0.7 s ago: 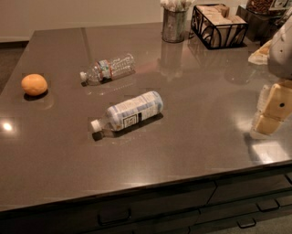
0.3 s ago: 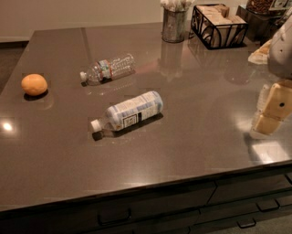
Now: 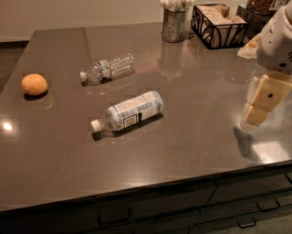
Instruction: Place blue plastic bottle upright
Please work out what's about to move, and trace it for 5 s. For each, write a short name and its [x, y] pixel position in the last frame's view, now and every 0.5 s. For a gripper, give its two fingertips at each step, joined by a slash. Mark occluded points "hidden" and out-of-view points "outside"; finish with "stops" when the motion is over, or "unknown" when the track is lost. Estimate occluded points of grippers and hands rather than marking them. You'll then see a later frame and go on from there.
plastic bottle with blue and white label: [130, 112] [130, 112] [130, 112] [130, 112] [130, 112] [130, 112] [130, 112] [130, 111] [130, 110] [133, 97] [131, 87]
robot gripper with tan fingers: [247, 128]/[239, 53] [213, 119]/[201, 52] [184, 119]/[167, 59] [162, 124]/[141, 70] [147, 131]/[123, 79] [142, 134]/[119, 88] [137, 138]/[115, 96] [132, 132]/[117, 99] [127, 125]/[120, 103] [127, 110]/[122, 88] [121, 96]/[120, 77]

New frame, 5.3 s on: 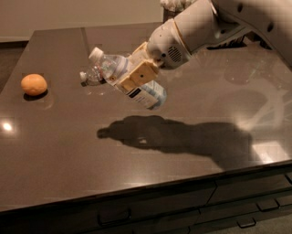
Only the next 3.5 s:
robot gripper with tan fingers: [117, 88]/[119, 69] [115, 83]/[118, 66] [115, 82]/[119, 65] [117, 83]/[122, 66] [120, 85]/[125, 68] [121, 85]/[126, 69] [122, 86]/[128, 71] [123, 87]/[129, 71]

